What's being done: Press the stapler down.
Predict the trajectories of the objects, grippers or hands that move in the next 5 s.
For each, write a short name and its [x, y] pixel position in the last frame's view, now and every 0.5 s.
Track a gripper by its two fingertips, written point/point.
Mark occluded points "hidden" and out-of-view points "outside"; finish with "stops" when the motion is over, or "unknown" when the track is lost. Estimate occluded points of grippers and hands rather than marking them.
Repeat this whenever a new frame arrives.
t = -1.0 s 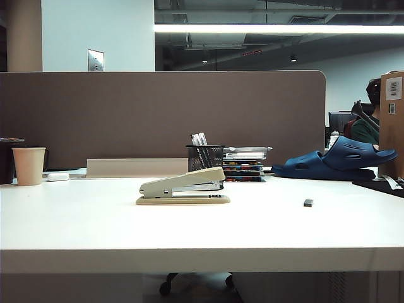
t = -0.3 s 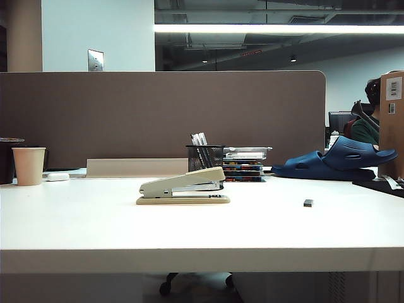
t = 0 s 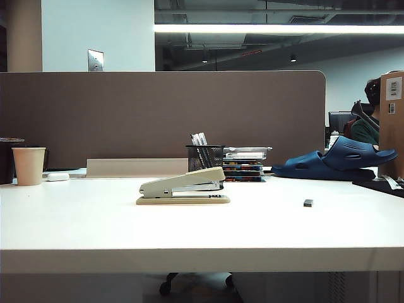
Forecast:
robot's right gripper: outside outside outside outside outside outside [346, 2]/[346, 2] [268, 65]/[268, 65] [247, 110]/[247, 110] [217, 140]/[217, 140] [209, 156]/[209, 156]

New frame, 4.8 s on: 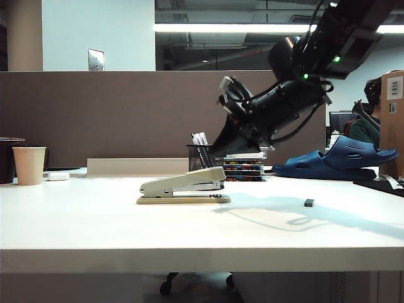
robot's right gripper: [208, 153]/[208, 153] [211, 164]/[211, 164] [213, 173]/[213, 173] [215, 174]/[215, 174] [215, 177]/[215, 177] [214, 176]/[214, 176] [218, 158]/[218, 158] [252, 39]/[252, 39] outside outside outside

